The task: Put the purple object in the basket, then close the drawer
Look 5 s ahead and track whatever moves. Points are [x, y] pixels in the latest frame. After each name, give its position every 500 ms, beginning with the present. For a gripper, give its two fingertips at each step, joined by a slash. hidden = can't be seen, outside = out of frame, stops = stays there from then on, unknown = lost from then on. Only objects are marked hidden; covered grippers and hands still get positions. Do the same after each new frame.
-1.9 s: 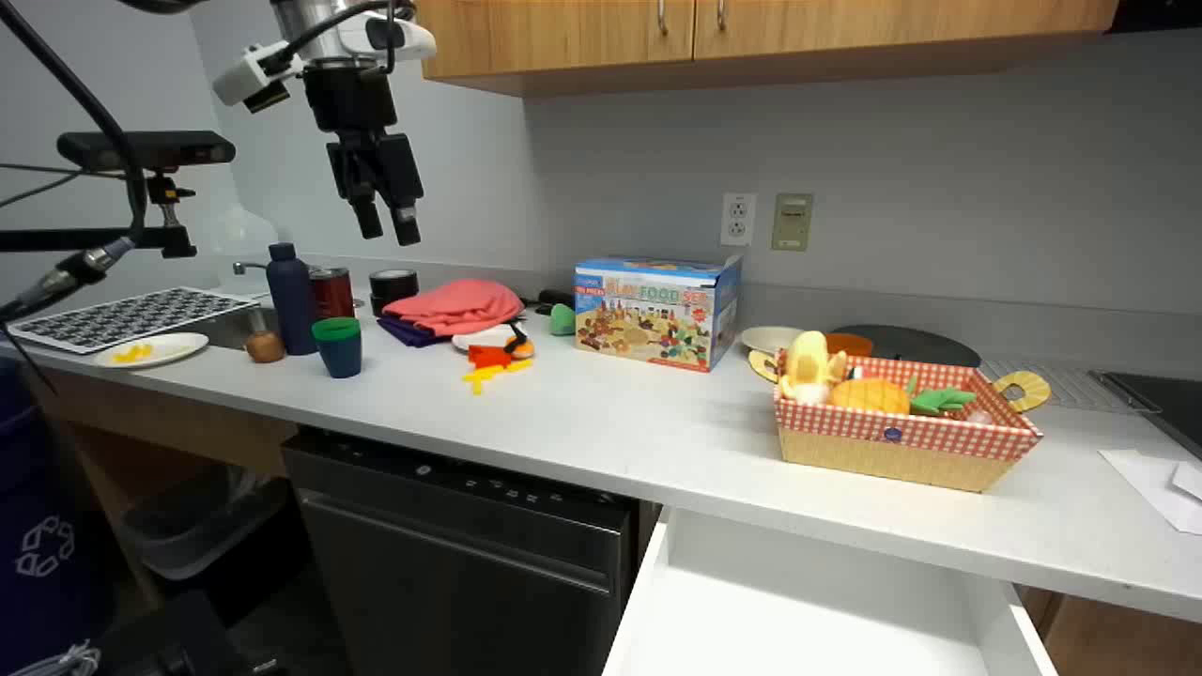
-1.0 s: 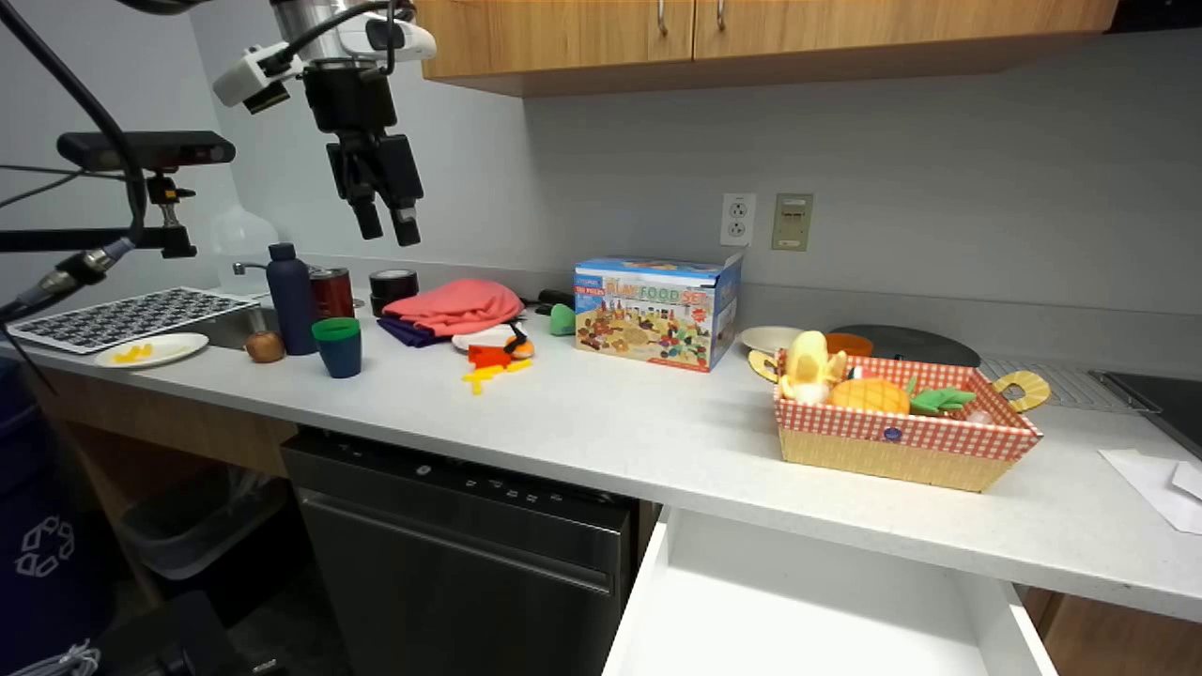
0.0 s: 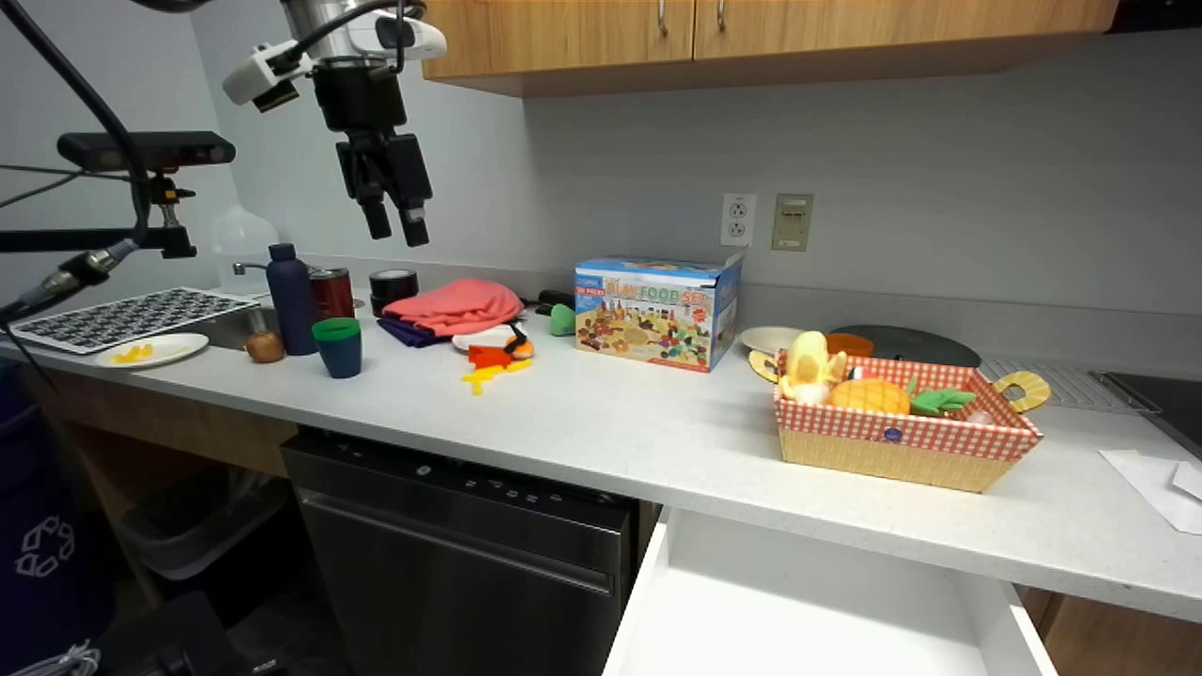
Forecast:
gripper: [418, 244]/[385, 237] [531, 291]/[497, 269] [595, 364]/[567, 323] [617, 388]/[592, 343] [714, 618]/[696, 531] outside/[736, 615] outside/[761, 669] outside outside outside [887, 557]/[876, 532]

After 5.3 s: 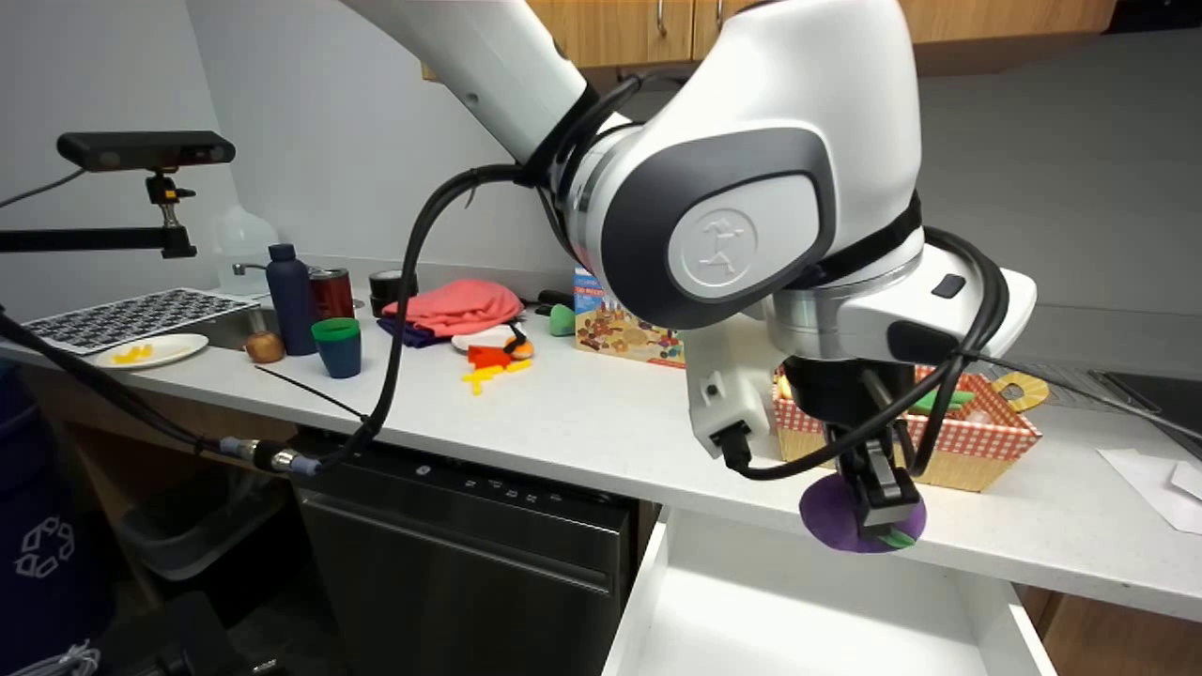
purple plush eggplant: [862, 513] [881, 469] [933, 346] [943, 369] [953, 393] [960, 409] [960, 409] hidden hidden hidden [960, 409]
gripper: [873, 530]/[861, 506] [903, 476]/[891, 455] [945, 356]/[933, 341] [964, 380]/[944, 354] [989, 331]/[944, 278] [1002, 321]/[949, 267] [956, 457]/[912, 380] [970, 577]/[928, 479] [924, 597]/[866, 501] outside/[712, 615] outside

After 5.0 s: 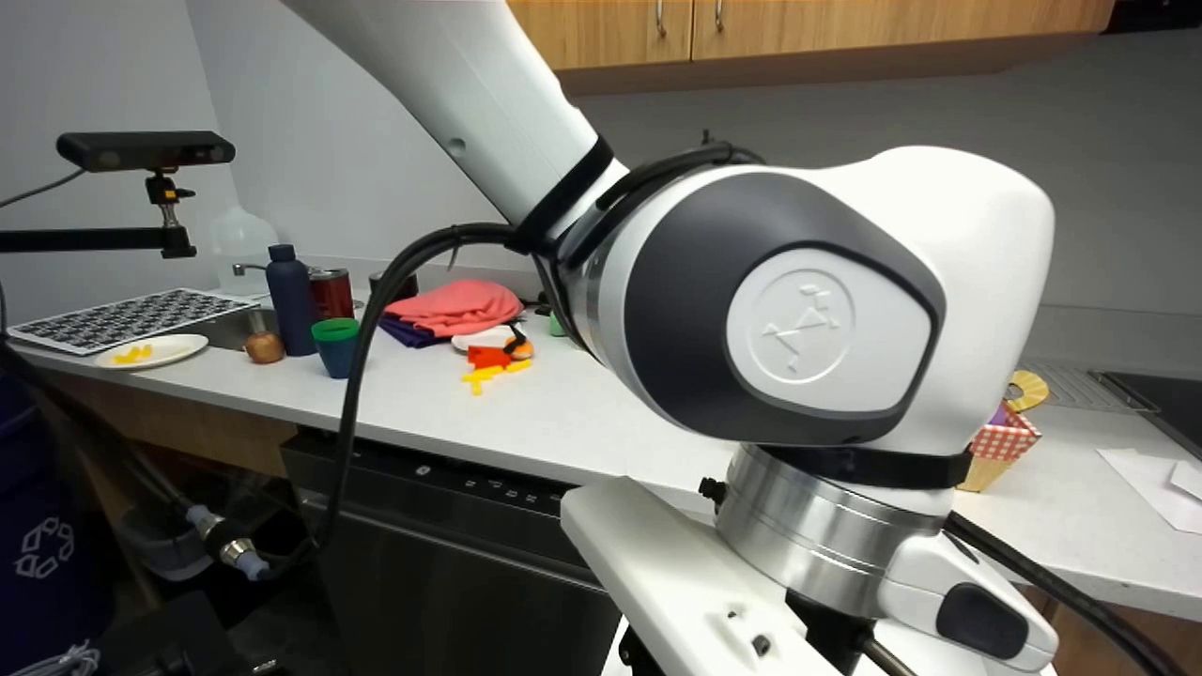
white drawer with wooden front: [824, 631] [824, 631] [824, 631] [824, 630] [824, 626] [825, 621] [828, 614] [830, 607] stops
gripper: outside outside outside outside outside outside [831, 662]/[740, 621] [831, 622]/[747, 587] [829, 590]/[751, 561] [823, 586]/[747, 554] [827, 585]/[750, 551]

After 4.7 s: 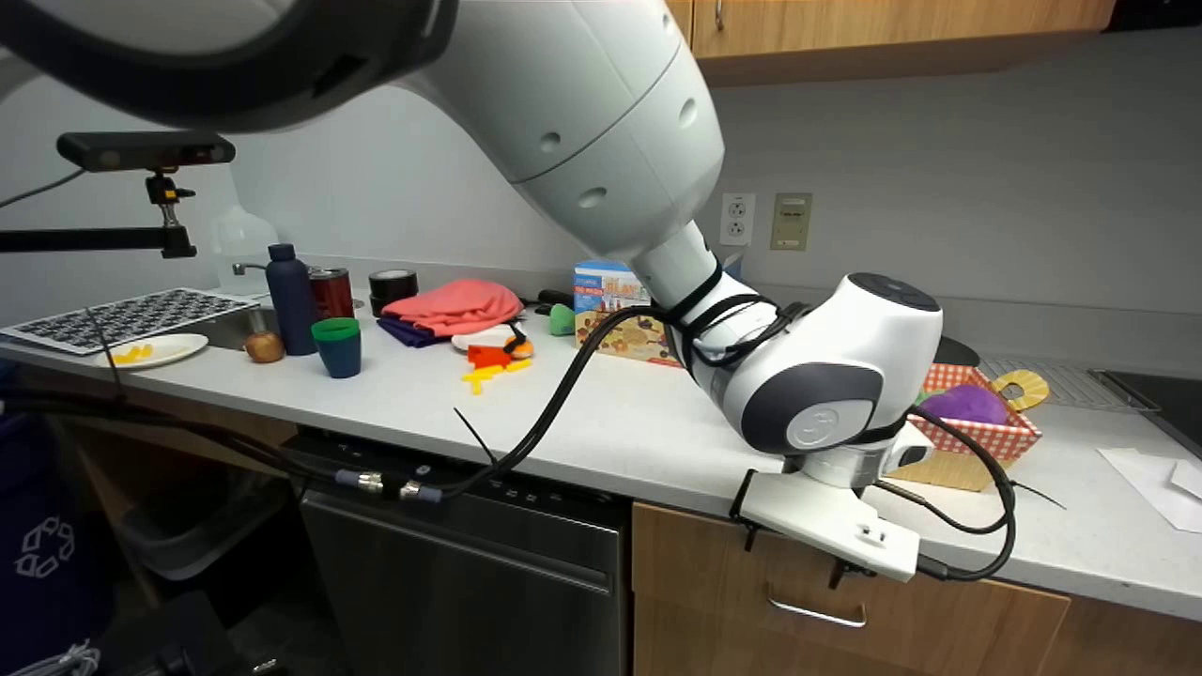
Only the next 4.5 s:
gripper: [829, 583]/[752, 549] [827, 584]/[751, 550] [835, 614]/[753, 587] [835, 613]/[755, 590] [829, 602]/[753, 576] [835, 608]/[760, 581] [835, 608]/[760, 580] [842, 566]/[763, 542] [809, 500]/[727, 485] [767, 394]/[684, 394]

